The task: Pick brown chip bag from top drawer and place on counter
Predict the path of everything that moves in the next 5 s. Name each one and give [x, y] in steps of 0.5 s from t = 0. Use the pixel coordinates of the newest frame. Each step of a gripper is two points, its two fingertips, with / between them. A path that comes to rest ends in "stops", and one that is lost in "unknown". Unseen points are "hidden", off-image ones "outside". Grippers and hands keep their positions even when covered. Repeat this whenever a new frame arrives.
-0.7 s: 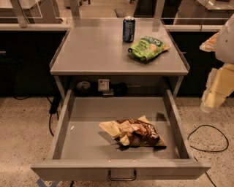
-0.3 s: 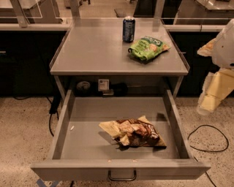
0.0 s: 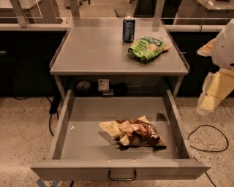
robot gripper: [202, 112]/[198, 52] [196, 115]/[194, 56] [182, 123]/[181, 68] [168, 129]/[169, 80] [167, 131]/[167, 81] [158, 136]/[157, 89] [159, 143]/[157, 100] [164, 144]/[161, 106] [165, 141]/[162, 104] stops

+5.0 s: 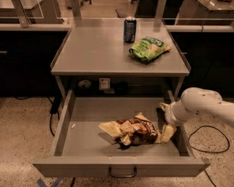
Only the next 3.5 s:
brown chip bag: [132, 130] [132, 130] [132, 130] [133, 128] [134, 125] [133, 122] [134, 120] [134, 119]
robot gripper: [163, 142]/[160, 104] [163, 135]/[158, 96] [155, 133]/[148, 96] [152, 128]/[147, 94] [150, 124]/[146, 91] [150, 119]/[146, 88] [149, 117]/[145, 86] [148, 115]/[144, 85]

